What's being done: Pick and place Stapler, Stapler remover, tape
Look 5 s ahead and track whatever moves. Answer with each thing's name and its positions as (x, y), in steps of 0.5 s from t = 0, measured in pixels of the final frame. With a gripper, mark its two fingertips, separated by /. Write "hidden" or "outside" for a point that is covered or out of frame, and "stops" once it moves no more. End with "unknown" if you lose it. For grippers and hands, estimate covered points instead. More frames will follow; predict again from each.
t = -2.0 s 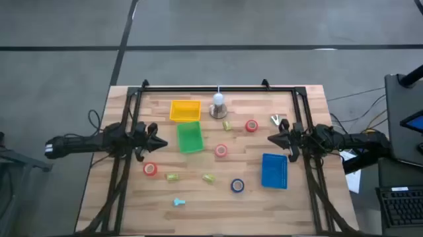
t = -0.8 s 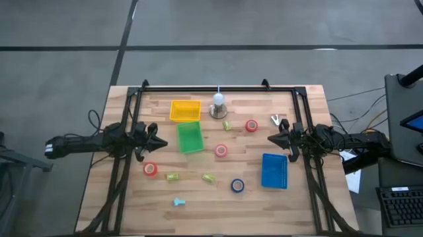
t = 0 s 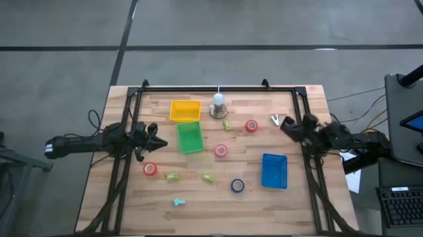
red tape roll: (251, 126) (251, 126) (251, 126) (251, 126) (251, 126) (251, 126) (252, 126) (254, 128) (260, 136) (273, 156) (276, 166)
robot's right gripper: (281, 127)/(281, 127) (268, 126)/(268, 126) (251, 127)/(260, 126) (243, 130)/(254, 122) (245, 125)/(256, 117) (244, 130)/(255, 121) (247, 132)/(256, 123) (249, 132)/(255, 125) (255, 140)/(262, 133) (269, 163)/(278, 155) (271, 172)/(278, 164)

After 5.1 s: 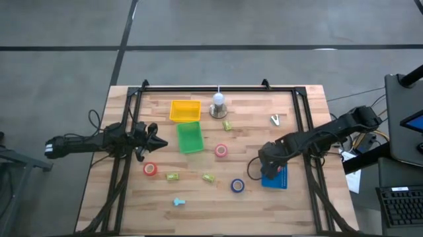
blue tape roll: (237, 186) (237, 186) (237, 186) (237, 186) (237, 186) (237, 186) (238, 186) (244, 182) (260, 172) (272, 169) (273, 170)
robot's right gripper: (270, 172)/(278, 164) (270, 172)/(278, 163) (263, 174)/(272, 163) (240, 179)/(248, 167) (231, 188)/(240, 176) (232, 194)/(241, 183) (233, 192)/(240, 183) (238, 189)/(246, 180) (257, 175)/(266, 167) (269, 172)/(279, 166) (269, 173)/(280, 167)

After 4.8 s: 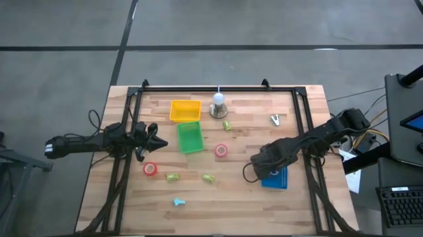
robot's right gripper: (268, 173)/(279, 168) (268, 173)/(279, 167) (265, 174)/(277, 167) (266, 173)/(275, 168) (263, 174)/(273, 168) (262, 172)/(274, 165) (245, 165)/(258, 160) (227, 151)/(239, 144) (221, 150)/(232, 144) (223, 150)/(229, 146) (224, 149)/(225, 148)

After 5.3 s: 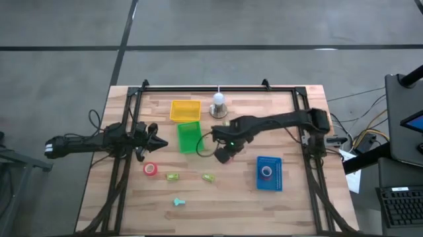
pink tape roll: (227, 157) hidden hidden hidden hidden hidden hidden hidden (265, 182) stops
robot's right gripper: (231, 155)/(231, 155) (259, 166)/(260, 165) (276, 175)/(277, 174) (273, 175)/(274, 175) (270, 176)/(272, 174) (261, 177)/(268, 172) (245, 175)/(252, 170) (233, 167)/(240, 162) (251, 139)/(259, 136) (270, 126)/(278, 124) (274, 118)/(280, 118)

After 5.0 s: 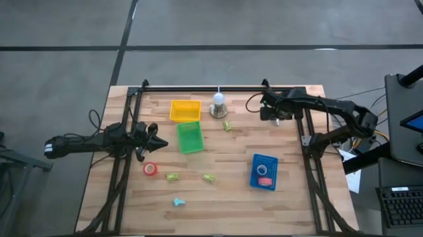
small light blue stapler: (275, 120) (275, 120) (275, 120) (275, 120) (275, 120) (275, 119) (268, 117) (250, 122) (224, 128) (197, 133) (185, 127)
robot's right gripper: (274, 118)/(280, 118) (278, 115)/(282, 116) (277, 115)/(280, 115) (278, 119)/(281, 119) (278, 116)/(280, 116) (278, 116)/(279, 116) (271, 113)/(271, 113) (251, 119)/(251, 119) (228, 125)/(228, 125) (203, 129)/(203, 129) (190, 123)/(190, 123)

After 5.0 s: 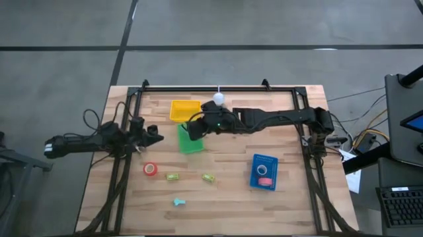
small light blue stapler: (185, 127) (180, 125) (179, 125) (178, 125) (179, 126) (180, 128) (181, 133) (183, 135) (185, 135) stops
robot's left gripper: (164, 137)/(164, 138) (167, 128)/(164, 128) (172, 122)/(170, 124) (172, 122)/(170, 124) (171, 122)/(171, 123) (171, 124)/(171, 124) (176, 134)/(176, 134) (182, 135)/(182, 135) (184, 131)/(185, 132) (180, 163)/(178, 165) (177, 180)/(176, 182)
robot's right gripper: (190, 123)/(190, 123) (185, 120)/(185, 120) (181, 120)/(181, 120) (182, 120)/(182, 120) (183, 121)/(183, 121) (186, 123)/(187, 123) (205, 129)/(212, 127) (206, 128)/(213, 125) (206, 129)/(212, 126) (206, 129)/(212, 126) (211, 130)/(216, 127)

